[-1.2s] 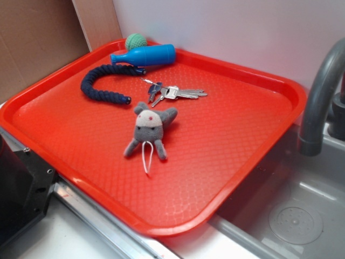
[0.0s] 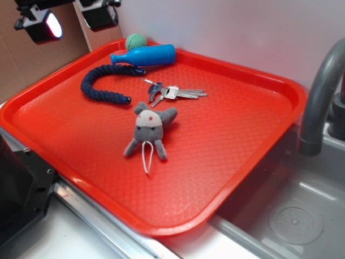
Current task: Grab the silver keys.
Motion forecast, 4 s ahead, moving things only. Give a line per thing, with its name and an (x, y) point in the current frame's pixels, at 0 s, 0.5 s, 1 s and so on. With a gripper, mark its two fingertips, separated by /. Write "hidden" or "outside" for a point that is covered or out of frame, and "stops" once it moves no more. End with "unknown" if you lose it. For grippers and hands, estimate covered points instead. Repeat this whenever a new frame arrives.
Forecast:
silver keys: (172, 93) (172, 93) (172, 93) (172, 93) (172, 93) (173, 96) (153, 76) (113, 42) (84, 19)
robot's right gripper: (64, 39)/(107, 27) (65, 39)/(108, 27) (103, 75)/(143, 66) (115, 78)/(153, 68) (136, 88)/(168, 78) (152, 88)/(165, 85) (143, 65)/(153, 67) outside/(101, 5) outside

